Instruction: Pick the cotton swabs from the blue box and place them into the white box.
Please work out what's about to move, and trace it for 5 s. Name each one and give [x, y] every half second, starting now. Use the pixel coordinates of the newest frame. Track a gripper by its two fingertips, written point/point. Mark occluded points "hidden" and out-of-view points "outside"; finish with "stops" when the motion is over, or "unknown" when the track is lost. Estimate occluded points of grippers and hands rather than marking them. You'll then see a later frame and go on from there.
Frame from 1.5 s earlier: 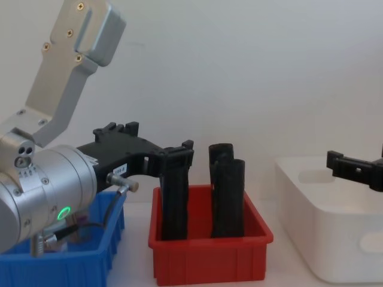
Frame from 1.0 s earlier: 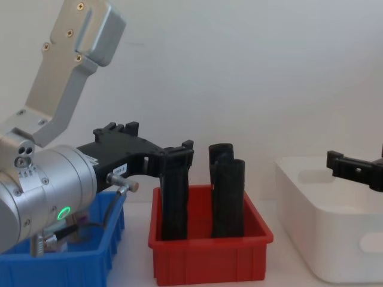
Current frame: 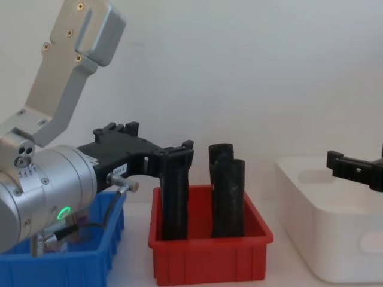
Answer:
left gripper: [189, 149]/[133, 129] [189, 149]/[133, 129] [189, 149]/[133, 129] [183, 151]/[128, 131] [157, 163]/[104, 146] [131, 174]/[79, 161] [104, 188]/[53, 177] [79, 207]/[29, 196] [71, 220]/[23, 210] [71, 227]/[28, 219] [68, 231]/[35, 225]

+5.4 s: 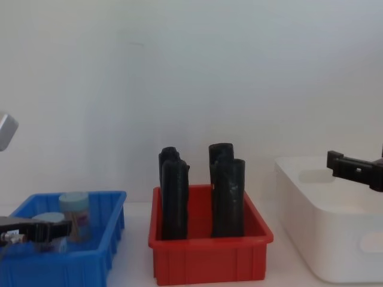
cotton swab jar with light blue lid: [51, 242] [67, 208] [91, 175] [135, 158] [179, 142] [198, 138] [203, 136] stops
left gripper: [67, 227]/[36, 223] [83, 192]/[53, 187] [108, 157]/[78, 151] [153, 140]/[124, 134] [197, 123]/[171, 117] [217, 117]/[190, 112] [223, 115]/[196, 111] stops
right gripper: [332, 160]/[382, 150] [332, 160]/[382, 150] [332, 160]/[382, 150] [332, 160]/[382, 150] [332, 160]/[382, 150] [328, 160]/[382, 150] [294, 163]/[347, 148] [251, 162]/[300, 141] [224, 162]/[272, 139] [205, 165]/[252, 141] [186, 167]/[233, 144]

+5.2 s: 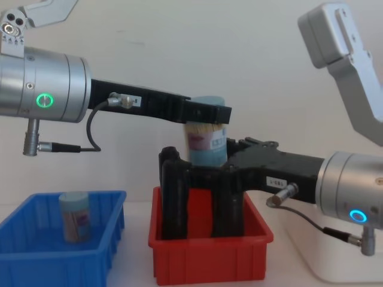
cotton swab jar with light blue lid: [206, 136] [202, 137] [198, 157] [225, 153] [251, 148] [304, 141] [356, 144] [374, 155] [374, 163] hidden hidden
left gripper: [226, 115]/[199, 110] [224, 114]/[197, 110] [231, 116]/[190, 106] stops
right gripper: [180, 168]/[226, 146] [178, 164]/[212, 149] [177, 163]/[207, 149] [203, 158]/[235, 145] [229, 153]/[264, 141] [281, 143]/[318, 135] [333, 146]/[368, 139] [352, 156]/[382, 149] [349, 165]/[382, 159] [343, 169]/[382, 164] [345, 162]/[382, 157]

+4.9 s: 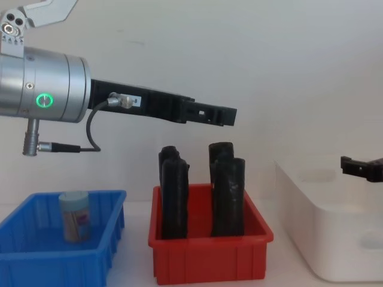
left gripper: [231, 116]/[190, 106] [231, 116]/[190, 106] [223, 129]/[180, 114] [212, 141]/[164, 122] [199, 146]/[148, 126] [190, 149]/[135, 129] stops
right gripper: [345, 163]/[382, 158] [346, 159]/[382, 154] [345, 161]/[382, 155] [341, 164]/[382, 157] [335, 162]/[382, 154] [332, 160]/[382, 151] [332, 159]/[382, 150] [331, 160]/[382, 150] [324, 163]/[375, 152] [303, 169]/[351, 156] [266, 175]/[309, 162]

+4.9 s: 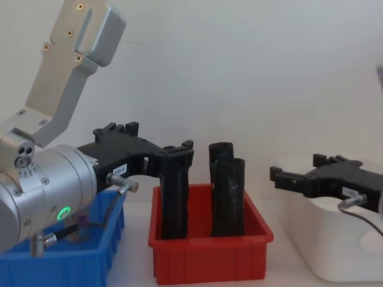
black garbage bag roll: [229, 208] [229, 208] [227, 207] [225, 206] [225, 199] [229, 165] [245, 125] [276, 98] [318, 93] [344, 113] [366, 172]
right gripper: [274, 174]/[318, 161] [235, 179]/[274, 164] [224, 180]/[260, 167] [214, 180]/[245, 170] [207, 174]/[235, 166] [214, 138]/[241, 133] [232, 96]/[261, 94] [265, 67]/[295, 65] [306, 61]/[339, 59] [333, 82]/[365, 81] [342, 107]/[375, 103]

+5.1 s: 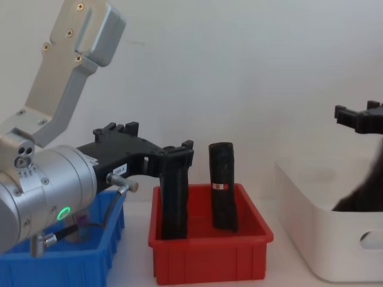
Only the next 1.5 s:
black garbage bag roll: [370, 195] [370, 226] stops
right gripper: [339, 112]/[372, 107] [326, 120]/[371, 112] stops

